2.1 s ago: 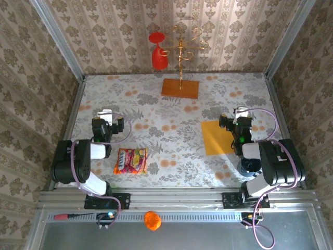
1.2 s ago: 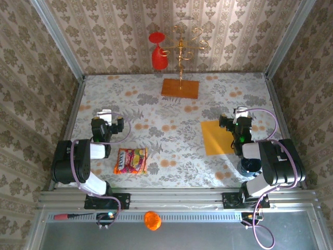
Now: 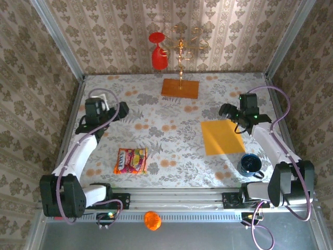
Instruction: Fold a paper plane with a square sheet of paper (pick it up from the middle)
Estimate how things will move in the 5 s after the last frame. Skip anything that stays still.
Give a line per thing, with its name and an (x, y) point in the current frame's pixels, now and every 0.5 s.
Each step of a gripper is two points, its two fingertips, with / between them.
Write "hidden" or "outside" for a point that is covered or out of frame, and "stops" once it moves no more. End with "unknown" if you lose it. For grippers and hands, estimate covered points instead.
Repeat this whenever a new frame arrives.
orange square paper sheet: (222, 137) (222, 137) (216, 135) (182, 132) (180, 132) (180, 132) (180, 135) (181, 138) stops
robot's left gripper: (109, 112)/(125, 106) (158, 122)/(172, 119) (156, 124)/(170, 120) (150, 124)/(165, 119) (157, 128)/(171, 124) (166, 135)/(177, 131) (161, 133)/(172, 128) (160, 131)/(171, 127) (165, 138)/(177, 135) (160, 129)/(176, 129) (171, 138)/(187, 141)
robot's right gripper: (225, 110)/(240, 116) (218, 131)/(230, 138) (209, 130)/(220, 137) (177, 126)/(186, 134) (194, 120)/(204, 127) (186, 123)/(193, 125) (187, 126)/(195, 130) (188, 129)/(196, 134) (190, 126)/(197, 131) (195, 119)/(205, 125) (208, 119)/(221, 126)

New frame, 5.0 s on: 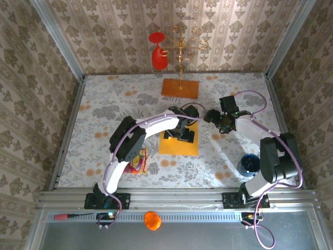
orange square paper sheet: (178, 138) (178, 138) (178, 138) (176, 138) (175, 130) (178, 122) (182, 128) (182, 132) stops
robot's left gripper: (171, 138)/(187, 141) (171, 136)/(186, 137) (172, 138)/(186, 138) (172, 138)/(183, 138) (170, 134)/(175, 134) (179, 117)/(182, 116) (180, 127)/(183, 126) (176, 131)/(179, 130) (175, 132)/(178, 131) (168, 130)/(175, 129) (169, 133)/(176, 132)
robot's right gripper: (208, 119)/(221, 126) (212, 120)/(224, 128) (212, 121)/(224, 128) (212, 121)/(224, 128) (211, 121)/(223, 128) (204, 118)/(213, 125) (200, 120)/(207, 126) (189, 126)/(191, 127) (188, 134)/(189, 134) stops

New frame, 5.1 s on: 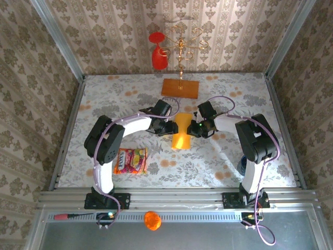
robot's right gripper: (189, 133)/(190, 134) (189, 133)/(190, 133) (187, 132)/(190, 133) (198, 121)/(201, 123) (199, 124)/(202, 125) (199, 124)/(203, 126) (199, 125)/(203, 127) (196, 126)/(200, 128) (189, 133)/(191, 133) (189, 135)/(189, 135) (190, 136)/(190, 136)

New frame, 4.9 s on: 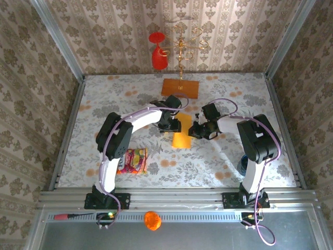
robot's left gripper: (168, 131)/(177, 131) (182, 128)/(182, 128) (185, 134)/(185, 134) (174, 133)/(174, 133) (178, 129)/(178, 129) (178, 130)/(178, 130) (165, 126)/(165, 126) (181, 126)/(182, 126) (173, 123)/(173, 122) (182, 122)/(182, 122) (176, 117)/(176, 116)

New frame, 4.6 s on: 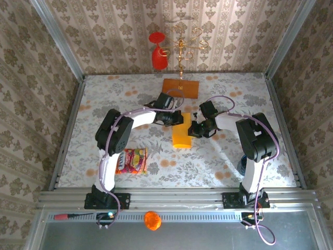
orange square paper sheet: (182, 130) (182, 131) (182, 131) (182, 131) (182, 131) (182, 131) (182, 131) (182, 131) (182, 131) (180, 132) (175, 132)
robot's left gripper: (183, 122)/(183, 122) (174, 114)/(174, 114) (170, 111)/(170, 111) (180, 134)/(180, 134) (178, 138)/(179, 138) (170, 141)/(170, 141) (178, 141)/(178, 141) (169, 149)/(169, 149) (177, 144)/(178, 144) (165, 152)/(165, 151) (157, 137)/(161, 135)
robot's right gripper: (190, 136)/(190, 136) (190, 136)/(190, 136) (190, 136)/(190, 136) (190, 136)/(190, 136) (190, 136)/(190, 136) (190, 136)/(190, 136) (190, 136)/(190, 136) (190, 136)/(190, 136) (190, 136)/(190, 136) (189, 136)/(189, 136) (183, 135)/(183, 135)

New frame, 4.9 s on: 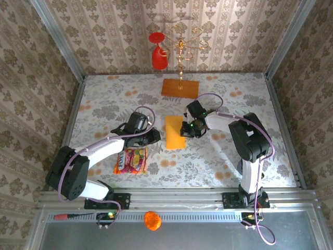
robot's left gripper: (158, 138)/(160, 137) (165, 130)/(169, 128) (169, 126)/(173, 124) (168, 128)/(172, 126) (168, 128)/(172, 126) (168, 128)/(172, 126) (168, 128)/(172, 126) (168, 125)/(172, 124) (169, 127)/(170, 127) stops
robot's right gripper: (183, 135)/(183, 135) (187, 127)/(194, 130) (189, 135)/(195, 138) (186, 134)/(192, 137) (184, 139)/(189, 142) (183, 141)/(186, 144) (183, 142)/(185, 143) (186, 144)/(186, 144) (186, 144)/(186, 144) (176, 138)/(176, 138) (173, 137)/(173, 137)

